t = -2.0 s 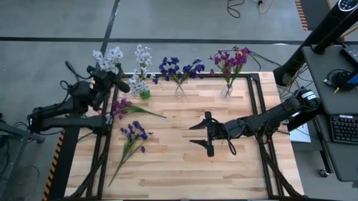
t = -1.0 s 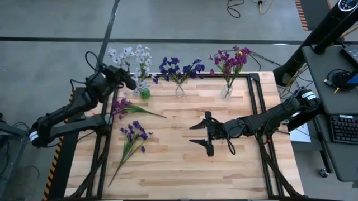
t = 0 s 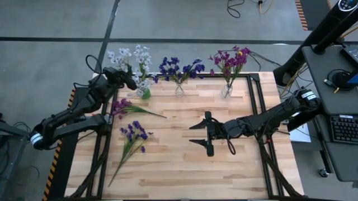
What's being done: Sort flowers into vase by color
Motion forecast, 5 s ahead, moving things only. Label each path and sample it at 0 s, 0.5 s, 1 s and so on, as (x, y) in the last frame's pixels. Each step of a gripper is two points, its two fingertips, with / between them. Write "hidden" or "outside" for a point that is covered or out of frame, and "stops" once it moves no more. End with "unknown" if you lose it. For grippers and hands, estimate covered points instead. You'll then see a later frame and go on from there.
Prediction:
white flower sprig: (124, 64) (127, 66) (128, 66) (130, 67) (132, 67) (131, 70) (129, 73) (127, 76) (125, 77) (123, 77) (122, 77)
robot's left gripper: (131, 66)/(131, 66) (133, 68)/(133, 68) (134, 69)/(134, 69) (134, 69)/(135, 69) (135, 70)/(137, 71) (133, 72)/(139, 76) (129, 75)/(136, 79) (128, 79)/(137, 85) (126, 85)/(135, 89) (124, 87)/(132, 90) (114, 86)/(123, 89)

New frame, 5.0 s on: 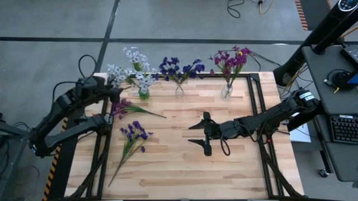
robot's left gripper: (114, 86)/(123, 89) (111, 83)/(119, 86) (116, 75)/(121, 80) (134, 76)/(131, 88) (138, 93)/(135, 107) (139, 112)/(135, 126) (139, 132)/(138, 145) (124, 141)/(132, 149) (122, 152)/(132, 159) (119, 147)/(130, 153) (120, 153)/(130, 159)

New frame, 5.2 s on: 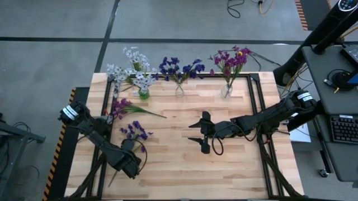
blue-violet flower sprig: (131, 145) (133, 145) (138, 146) (155, 150) (177, 159) (177, 152) (177, 144) (177, 140) (181, 137) (183, 137) (184, 137)
robot's left gripper: (119, 153)/(129, 159) (122, 154)/(129, 158) (128, 156)/(128, 156) (145, 159)/(145, 159) (169, 167)/(169, 167) (180, 161)/(180, 161) (175, 153)/(175, 153) (175, 144)/(175, 144) (178, 141)/(178, 141) (180, 140)/(180, 140) (182, 141)/(182, 142)
robot's right gripper: (188, 138)/(189, 128) (188, 138)/(188, 127) (188, 137)/(188, 127) (192, 138)/(192, 128) (197, 138)/(197, 129) (194, 147)/(194, 137) (192, 148)/(191, 137) (182, 147)/(181, 136) (178, 147)/(178, 136) (177, 144)/(177, 137) (177, 142)/(177, 140)

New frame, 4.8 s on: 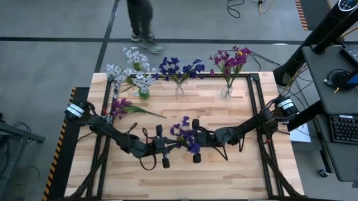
blue-violet flower sprig: (184, 137) (185, 137) (189, 129) (201, 105) (202, 85) (201, 81) (195, 79) (192, 79) (191, 77) stops
robot's left gripper: (182, 142)/(182, 142) (181, 138)/(182, 141) (174, 138)/(176, 147) (158, 127)/(160, 135) (155, 125)/(157, 133) stops
robot's right gripper: (177, 143)/(177, 139) (177, 141)/(177, 141) (182, 131)/(182, 131) (191, 106)/(192, 106) (192, 86)/(192, 86) (189, 84)/(189, 84) (184, 83)/(184, 83) (182, 80)/(182, 80) (181, 75)/(181, 75) stops

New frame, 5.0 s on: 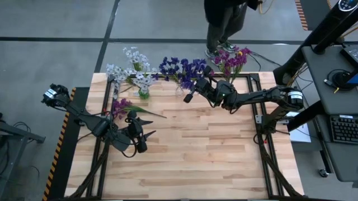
blue-violet flower sprig: (190, 77) (190, 77) (191, 73) (191, 71) (191, 70) (190, 69) (190, 69) (190, 69) (189, 76) (189, 79) (188, 80)
robot's left gripper: (153, 123)/(156, 130) (153, 123)/(156, 130) (153, 123)/(156, 130) (153, 122)/(156, 130) (152, 119)/(155, 127) (152, 119)/(155, 127) (152, 119)/(155, 127) (152, 119)/(155, 127) (152, 119)/(155, 127) (158, 119)/(162, 127) (166, 92)/(170, 100)
robot's right gripper: (182, 74)/(182, 74) (182, 74)/(182, 74) (182, 72)/(182, 72) (183, 71)/(183, 71) (183, 69)/(183, 69) (182, 71)/(182, 71) (182, 71)/(182, 71) (180, 72)/(182, 70) (179, 76)/(183, 70) (177, 78)/(184, 70) (177, 80)/(184, 70)

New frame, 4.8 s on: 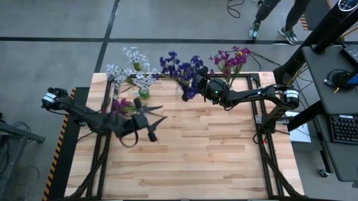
blue-violet flower sprig: (188, 80) (188, 80) (188, 80) (186, 78) (183, 75) (181, 74) (180, 74) stops
robot's left gripper: (163, 107)/(167, 116) (171, 83)/(174, 91) (179, 73)/(184, 83) (179, 69)/(184, 77) (174, 66)/(177, 68) (169, 71)/(171, 74) (162, 87)/(164, 92) (156, 117)/(157, 121) (157, 122)/(158, 126) (156, 114)/(156, 121) (158, 112)/(157, 118)
robot's right gripper: (177, 79)/(184, 70) (177, 79)/(184, 70) (177, 80)/(184, 70) (176, 81)/(184, 70) (178, 80)/(186, 70) (182, 80)/(189, 70) (187, 80)/(194, 69) (197, 79)/(204, 68) (204, 82)/(211, 70) (203, 83)/(210, 72) (203, 85)/(210, 74)

